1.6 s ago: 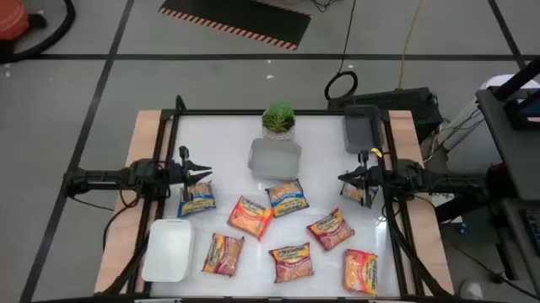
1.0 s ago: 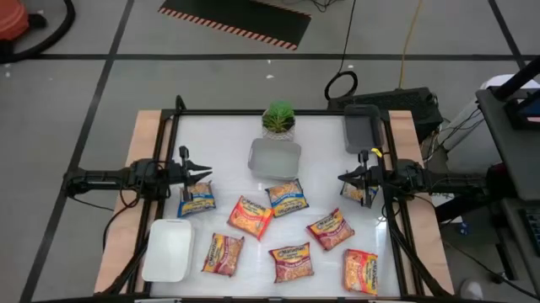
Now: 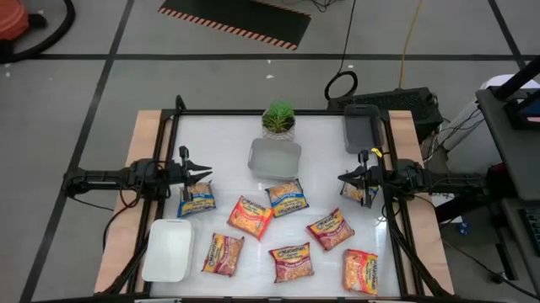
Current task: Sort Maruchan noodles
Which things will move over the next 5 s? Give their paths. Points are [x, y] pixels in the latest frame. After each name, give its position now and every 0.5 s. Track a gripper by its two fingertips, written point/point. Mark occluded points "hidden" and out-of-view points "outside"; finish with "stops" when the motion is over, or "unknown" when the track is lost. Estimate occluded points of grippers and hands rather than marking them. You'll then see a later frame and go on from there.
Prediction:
robot's right gripper: [338, 180]/[338, 180] [338, 180]/[338, 180] [338, 180]/[338, 180] [338, 180]/[338, 180] [338, 180]/[338, 180] [338, 180]/[338, 180] [338, 180]/[338, 180] [340, 176]/[340, 176] [338, 172]/[338, 172] [337, 165]/[337, 165] [329, 158]/[329, 158]

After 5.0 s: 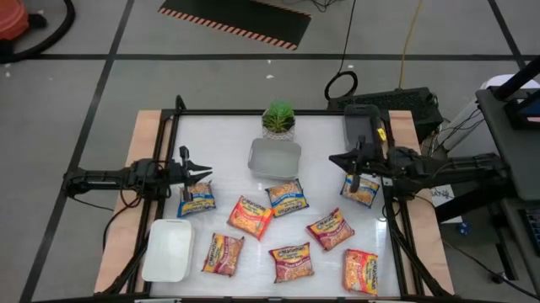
blue Maruchan noodle packet: [359, 190] [359, 190] [359, 190] [359, 190] [359, 190] [359, 191] [360, 192] [360, 194] [357, 193] [346, 194] [329, 193]
robot's right gripper: [329, 158]/[329, 158] [318, 166]/[318, 166] [320, 180]/[320, 180] [324, 188]/[326, 181] [330, 195]/[331, 187] [337, 196]/[339, 188] [340, 197]/[340, 190] [341, 195]/[341, 194] [335, 192]/[335, 192] [324, 190]/[324, 190] [311, 189]/[311, 189]

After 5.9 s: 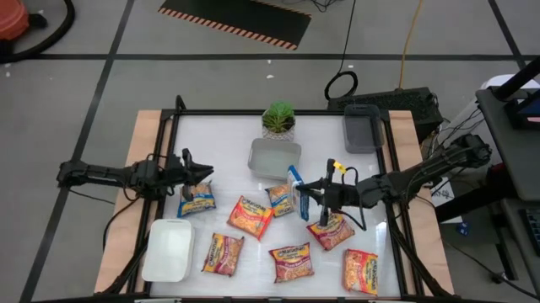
blue Maruchan noodle packet: [298, 193] [299, 205] [294, 217] [289, 224] [289, 227] [287, 223] [288, 226] [288, 228] [285, 227] [285, 228] [287, 214]
robot's left gripper: [214, 169]/[214, 172] [225, 178]/[224, 189] [246, 185]/[245, 203] [259, 196]/[255, 215] [271, 200]/[266, 218] [276, 202]/[271, 220] [281, 207]/[273, 224] [289, 217]/[280, 233] [286, 227]/[278, 238] [285, 228]/[280, 235] [290, 212]/[287, 221]
robot's right gripper: [296, 187]/[296, 187] [296, 190]/[296, 190] [290, 214]/[290, 214] [281, 224]/[281, 224] [281, 224]/[281, 224] [280, 222]/[280, 222] [280, 224]/[280, 224] [276, 223]/[276, 223] [275, 221]/[275, 221] [278, 221]/[277, 219] [301, 203]/[302, 196]

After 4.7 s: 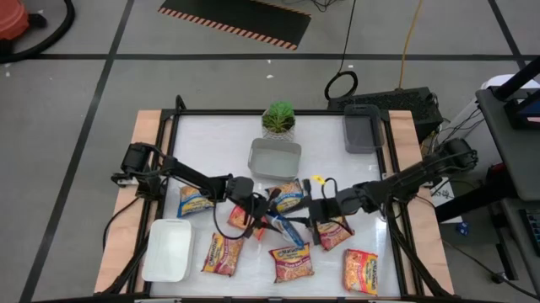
blue Maruchan noodle packet: [284, 228] [289, 205] [282, 174] [281, 160] [276, 146] [271, 139] [269, 128] [267, 133] hidden hidden hidden
robot's left gripper: [287, 225]/[282, 233] [286, 200]/[284, 209] [278, 168]/[280, 176] [281, 157]/[284, 166] [270, 140]/[275, 147] [267, 139]/[273, 144] [265, 120]/[272, 125] [264, 124]/[271, 129] [260, 139]/[266, 143] [254, 146]/[261, 149] [254, 146]/[261, 149]
robot's right gripper: [282, 217]/[282, 212] [317, 205]/[317, 197] [335, 207]/[334, 200] [341, 207]/[340, 200] stops

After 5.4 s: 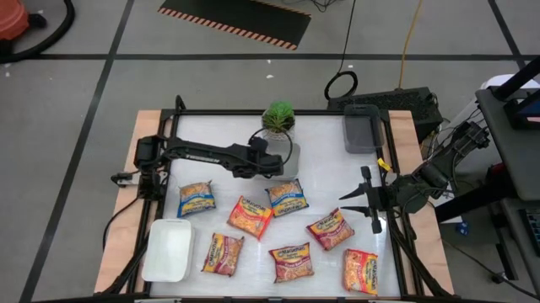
robot's left gripper: [257, 151]/[263, 153] [256, 149]/[263, 151] [251, 148]/[263, 153] [249, 145]/[262, 151] [247, 155]/[257, 167] [244, 172]/[253, 186] [245, 187]/[252, 203] [249, 189]/[255, 206] [256, 194]/[261, 210] [260, 192]/[265, 209] [261, 191]/[266, 207]
robot's right gripper: [341, 207]/[340, 200] [341, 207]/[340, 200] [341, 207]/[340, 200] [341, 207]/[340, 200] [336, 198]/[336, 191] [322, 203]/[322, 196] [310, 208]/[311, 202] [309, 208]/[309, 201] [308, 208]/[309, 201] [306, 217]/[307, 205] [306, 218]/[308, 203]

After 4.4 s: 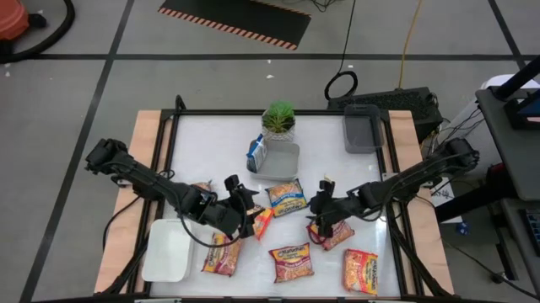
blue Maruchan noodle packet: [287, 198] [287, 198] [287, 198] [287, 198] [287, 198] [288, 198] [290, 199] [292, 199] [295, 200] [298, 197] [297, 194]
robot's left gripper: [259, 192]/[265, 209] [261, 191]/[266, 207] [262, 191]/[266, 207] [261, 196]/[265, 212] [259, 198]/[263, 215] [259, 198]/[263, 215] [259, 198]/[263, 215] [261, 198]/[265, 214] [275, 197]/[279, 213] [279, 199]/[282, 216] [279, 199]/[283, 216]
robot's right gripper: [306, 216]/[307, 204] [306, 217]/[307, 203] [305, 215]/[308, 200] [305, 213]/[307, 199] [304, 214]/[306, 200] [303, 211]/[305, 199] [301, 203]/[302, 201] [303, 201]/[303, 201] [308, 200]/[308, 199] [310, 194]/[310, 194] [309, 193]/[309, 193]

